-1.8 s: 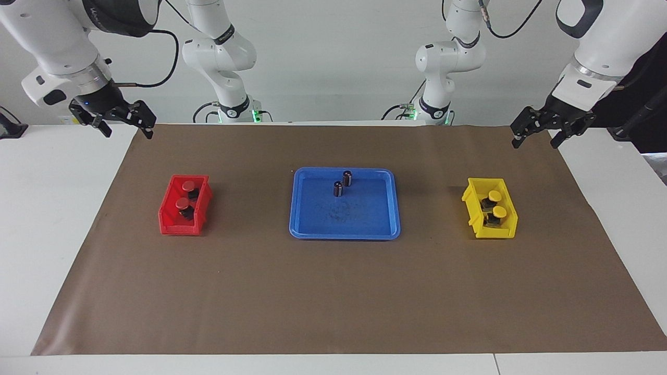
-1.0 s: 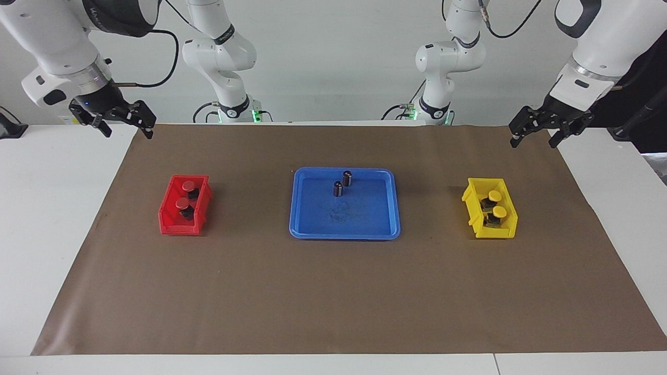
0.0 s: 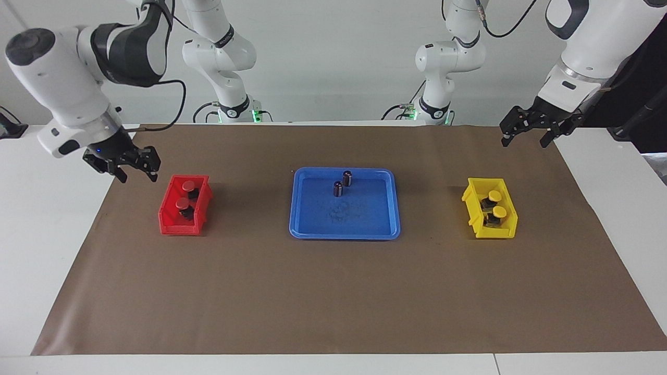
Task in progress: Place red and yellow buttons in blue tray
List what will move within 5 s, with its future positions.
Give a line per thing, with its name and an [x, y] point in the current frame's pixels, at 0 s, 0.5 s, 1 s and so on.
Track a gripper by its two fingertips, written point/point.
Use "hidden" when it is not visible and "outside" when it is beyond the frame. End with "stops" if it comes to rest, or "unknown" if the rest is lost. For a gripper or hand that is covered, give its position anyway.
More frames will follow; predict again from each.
red push button: [184, 208] [184, 208] [184, 208] [184, 208] [184, 208] [184, 207] [179, 195] [265, 199] [324, 208] [339, 210] [340, 212]
robot's left gripper: [507, 144]/[543, 144] [503, 144]/[538, 144] [496, 143]/[531, 144] [497, 143]/[532, 144] [498, 143]/[533, 144] [498, 144]/[532, 143] [498, 144]/[532, 143] [501, 144]/[535, 142] [500, 147]/[533, 144] [497, 158]/[528, 156] [506, 190]/[531, 187]
robot's right gripper: [127, 184]/[155, 183] [152, 210]/[175, 209] [166, 209]/[186, 208] [169, 209]/[189, 207] [173, 210]/[192, 208] [177, 209]/[190, 208] [162, 194]/[177, 192] [259, 200]/[274, 200] [325, 208]/[339, 209] [335, 208]/[348, 209] [331, 209]/[348, 211]

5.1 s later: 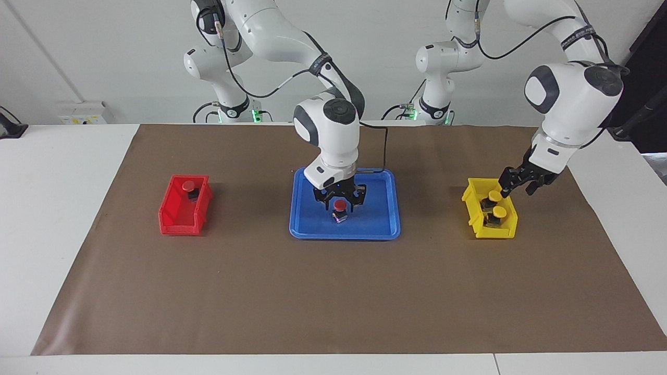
red push button: [191, 191] [191, 191] [191, 191] [191, 191] [191, 191] [191, 191] [191, 191] [182, 189] [202, 192] [271, 203] [296, 202]
yellow push button: [495, 216] [495, 216] [495, 216] [495, 216] [495, 216] [495, 216] [503, 208] [413, 208] [366, 208] stops
robot's left gripper: [506, 195]/[530, 192] [499, 211]/[520, 209] [495, 214]/[515, 212] [495, 216]/[514, 213] [491, 217]/[511, 214] [494, 217]/[506, 216] [508, 205]/[521, 203] [403, 209]/[415, 207] [363, 208]/[374, 207] [357, 210]/[373, 207] [416, 200]/[445, 196]
robot's right gripper: [329, 209]/[350, 211] [236, 192]/[263, 192] [181, 177]/[204, 175] [178, 188]/[198, 186] [177, 192]/[196, 191] [179, 192]/[198, 190] [181, 190]/[197, 189] [178, 189]/[191, 188] [186, 187]/[201, 185] [267, 202]/[281, 202] [289, 199]/[303, 200]

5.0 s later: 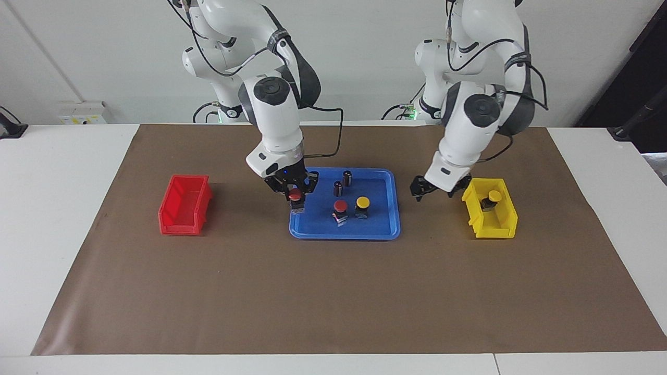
red push button: [296, 202] [308, 209] stops
yellow push button: [491, 200] [491, 200] [491, 200] [491, 200] [491, 200] [491, 200] [491, 200] [491, 200] [488, 193] [477, 183] [414, 200]
robot's left gripper: [414, 200]/[443, 196] [488, 201]/[518, 199] [497, 194]/[528, 192] [496, 199]/[519, 197] [489, 195]/[509, 193] [486, 198]/[506, 196] [486, 199]/[504, 197] [487, 200]/[501, 199] [485, 200]/[496, 198] [471, 180]/[485, 178] [409, 199]/[421, 197]
robot's right gripper: [289, 199]/[302, 200] [302, 210]/[314, 210] [291, 209]/[317, 211] [211, 174]/[244, 181] [125, 134]/[160, 138] [110, 140]/[146, 142] [108, 137]/[144, 139] [118, 139]/[155, 140] stops

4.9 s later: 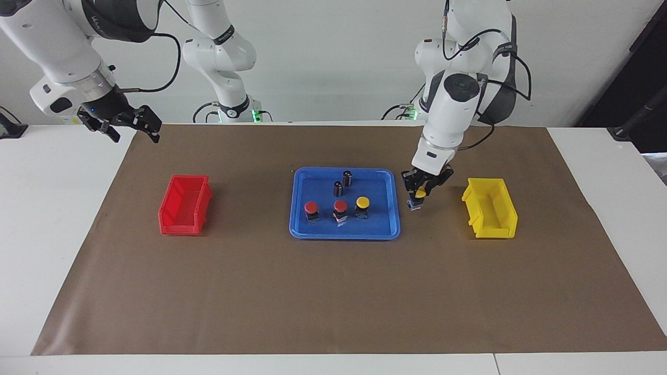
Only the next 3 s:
yellow push button: [417, 199] [400, 204] [387, 208] stops
robot's left gripper: [414, 196]/[427, 194] [388, 202]/[400, 200] [382, 207]/[394, 204] [380, 207]/[399, 203] [397, 198]/[426, 194] [470, 179]/[502, 175] [505, 163]/[540, 161]

